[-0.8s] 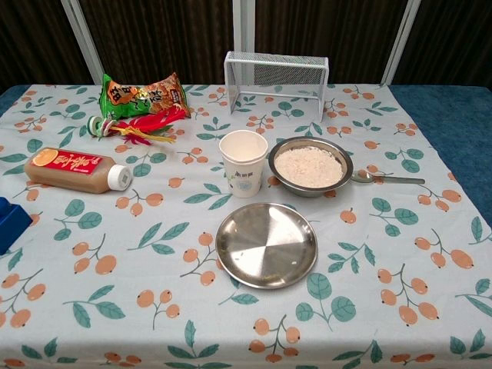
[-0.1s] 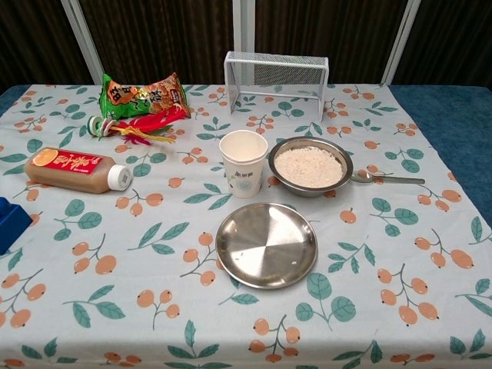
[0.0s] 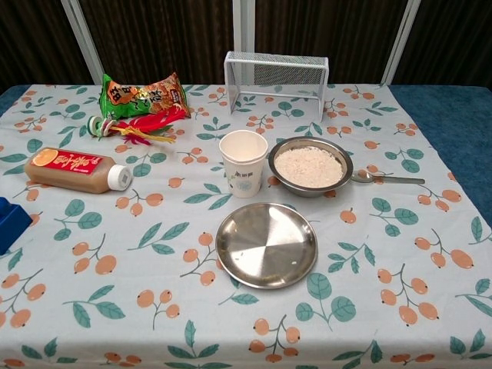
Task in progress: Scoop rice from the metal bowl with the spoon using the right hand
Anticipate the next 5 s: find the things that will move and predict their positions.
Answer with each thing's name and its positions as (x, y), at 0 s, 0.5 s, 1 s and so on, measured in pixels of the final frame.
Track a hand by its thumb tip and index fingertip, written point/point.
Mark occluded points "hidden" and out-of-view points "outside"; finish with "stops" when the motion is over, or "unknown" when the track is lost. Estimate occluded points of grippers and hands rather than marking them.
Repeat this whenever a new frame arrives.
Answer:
metal spoon: (384, 178) (384, 178) (384, 178) (384, 178) (384, 178) (384, 178) (383, 178) (386, 172) (380, 143) (355, 137) (328, 149)
five-fingered robot hand: outside (436, 161)/(422, 137) (414, 177)/(403, 157) (401, 186)/(392, 171) (401, 184)/(390, 172) (400, 184)/(390, 174) (399, 186)/(391, 176) (405, 179)/(398, 170) (401, 144)/(392, 138) (375, 132)/(365, 129) (347, 141)/(337, 139)

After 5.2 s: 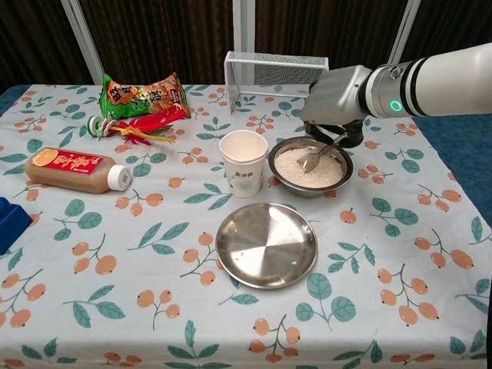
metal spoon: (321, 152) (325, 156) (329, 137) (300, 120) (264, 119) (254, 112) (249, 115) (245, 121) (255, 113) (265, 176) (262, 236)
five-fingered robot hand: (339, 144)/(331, 142) (343, 150)/(334, 147) (350, 132)/(341, 129) (320, 115)/(311, 111) (285, 109)/(274, 106) (275, 97)/(261, 95) (268, 101)/(253, 100) (265, 106)/(250, 107) (280, 102)/(265, 97) (288, 170)/(276, 163) (284, 212)/(269, 204)

